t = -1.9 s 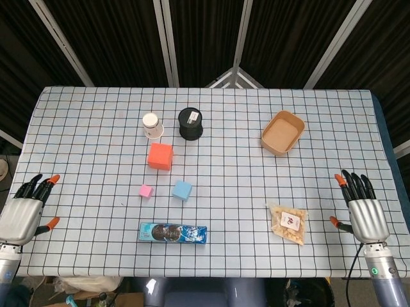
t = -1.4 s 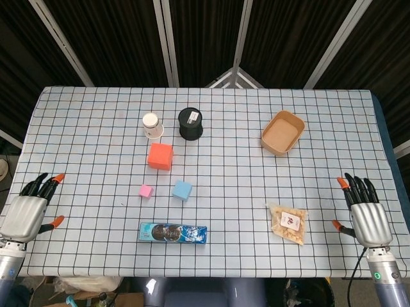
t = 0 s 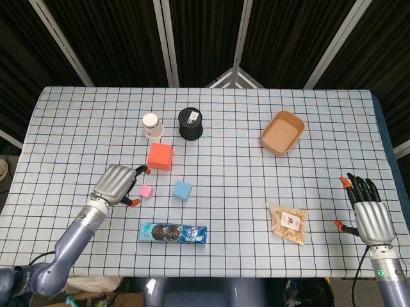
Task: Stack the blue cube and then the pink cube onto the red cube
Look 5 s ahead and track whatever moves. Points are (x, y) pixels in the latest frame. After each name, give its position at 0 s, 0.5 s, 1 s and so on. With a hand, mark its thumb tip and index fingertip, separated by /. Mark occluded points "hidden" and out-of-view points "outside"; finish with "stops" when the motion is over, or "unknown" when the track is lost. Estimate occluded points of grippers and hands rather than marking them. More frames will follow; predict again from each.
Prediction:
blue cube: (182, 191) (182, 191) (182, 191) (182, 191) (182, 191) (182, 191) (182, 191) (182, 190) (179, 184) (159, 161) (143, 146)
left hand: (140, 201)/(149, 173) (155, 200)/(165, 173) (166, 201)/(176, 175) (172, 201)/(182, 176) (176, 200)/(186, 178) (179, 201)/(188, 180) (180, 199)/(188, 182) (180, 198)/(188, 181) (177, 193)/(184, 175) (157, 171)/(162, 152) (143, 156)/(144, 136)

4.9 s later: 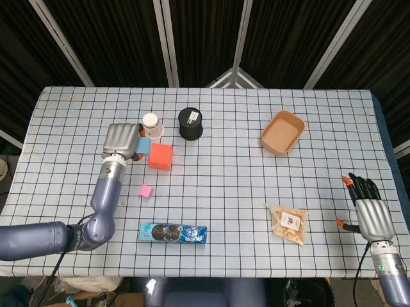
blue cube: (142, 146) (147, 145) (152, 148) (157, 149) stops
left hand: (142, 156)/(143, 136) (146, 153)/(148, 135) (151, 156)/(153, 138) (155, 157)/(158, 139) (156, 157)/(159, 139) (154, 158)/(157, 139) (155, 158)/(158, 140) (156, 158)/(160, 139) (158, 159)/(162, 138) (141, 170)/(147, 147) (120, 187)/(127, 162)

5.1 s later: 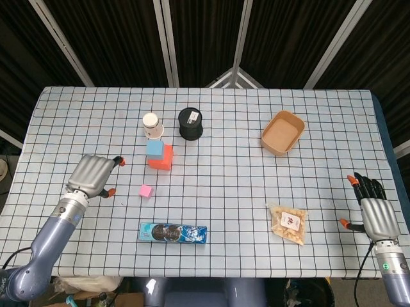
left hand: (115, 190)/(123, 165) (121, 200)/(128, 178) (131, 201)/(140, 181) (138, 201)/(146, 183) (139, 201)/(147, 184) (138, 199)/(146, 183) (141, 198)/(148, 183) stops
right hand: (340, 220)/(347, 176) (340, 220)/(347, 176) (341, 220)/(348, 177) (341, 220)/(349, 177) (342, 219)/(351, 176) (345, 217)/(356, 174) (348, 216)/(361, 173) (348, 216)/(360, 173) (347, 216)/(358, 173) stops

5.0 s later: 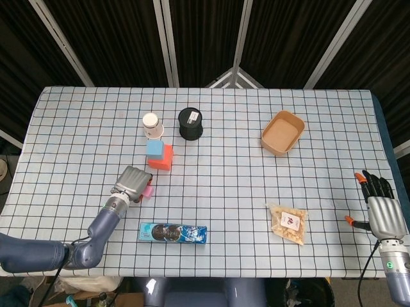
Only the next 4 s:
pink cube: (147, 191) (147, 190) (148, 172) (151, 153) (151, 145) stops
left hand: (142, 196)/(149, 185) (143, 194)/(149, 183) (144, 178)/(149, 164) (148, 160)/(151, 145) (149, 152)/(150, 137) (150, 153)/(151, 137) (152, 153)/(152, 138) (154, 153)/(154, 138) (145, 155)/(148, 126)

